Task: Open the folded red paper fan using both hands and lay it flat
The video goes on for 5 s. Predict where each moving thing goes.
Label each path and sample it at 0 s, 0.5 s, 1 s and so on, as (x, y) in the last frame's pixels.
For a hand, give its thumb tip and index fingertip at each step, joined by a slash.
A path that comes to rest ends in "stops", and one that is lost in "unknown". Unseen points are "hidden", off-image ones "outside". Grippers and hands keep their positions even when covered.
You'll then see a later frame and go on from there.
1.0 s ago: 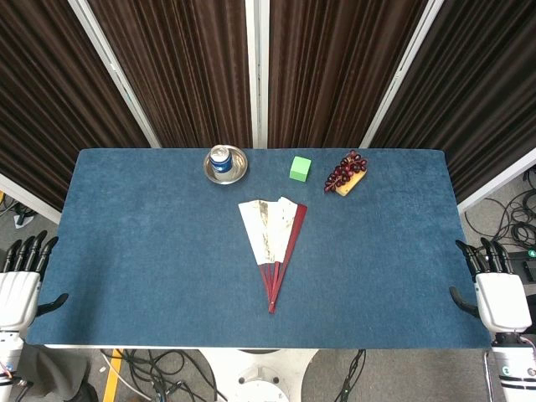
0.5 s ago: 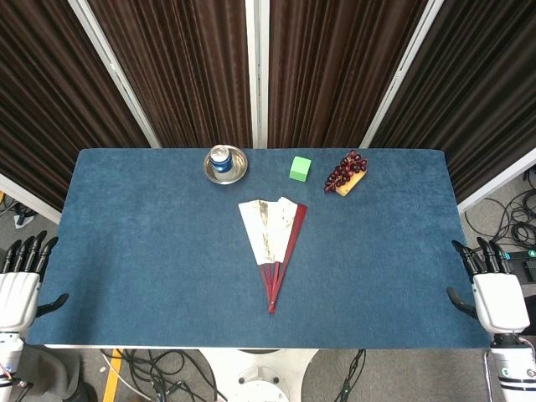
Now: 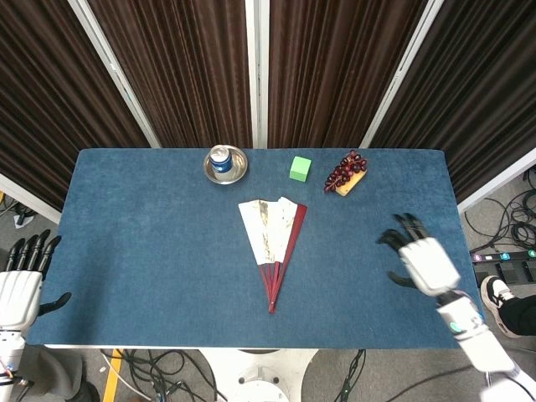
red and white paper folding fan: (273, 240) (273, 240) (273, 240) (270, 240) (269, 234) (267, 230) (254, 219) (239, 222) (235, 221) (244, 217) (264, 210)
left robot hand: (70, 293)/(60, 236) (70, 293)/(59, 236) (71, 293)/(59, 236) (72, 293)/(60, 236) (103, 276)/(94, 218) (173, 264)/(177, 201) (218, 256)/(223, 194) (243, 241)/(230, 188) (241, 231)/(229, 185) (224, 231)/(217, 185) (200, 234)/(202, 186)
right robot hand: (389, 273)/(377, 241) (317, 268)/(302, 245) (296, 256)/(285, 238) (287, 255)/(278, 244) (277, 245)/(266, 235) (273, 228)/(259, 217) (262, 217)/(248, 202) (249, 220)/(235, 206) (245, 219)/(232, 204) (257, 218)/(243, 202) (287, 221)/(271, 203)

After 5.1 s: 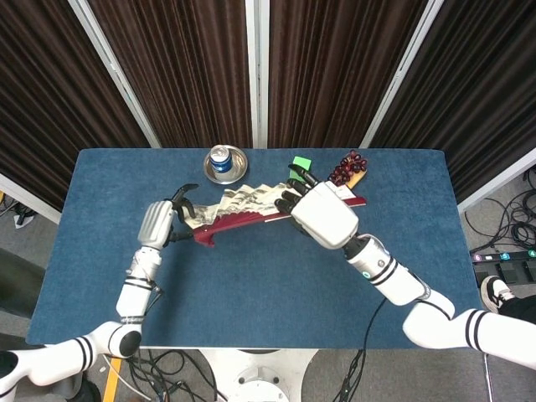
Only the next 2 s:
red and white paper folding fan: (268, 209) (270, 206) (274, 214) (276, 227) (274, 233)
left robot hand: (195, 234)/(198, 186) (184, 231)/(186, 186) (189, 240)/(199, 197) (197, 249)/(209, 205) (189, 256)/(200, 206)
right robot hand: (293, 222)/(276, 203) (307, 240)/(291, 222) (318, 245)/(305, 228) (340, 259)/(320, 223) (369, 267)/(352, 218)

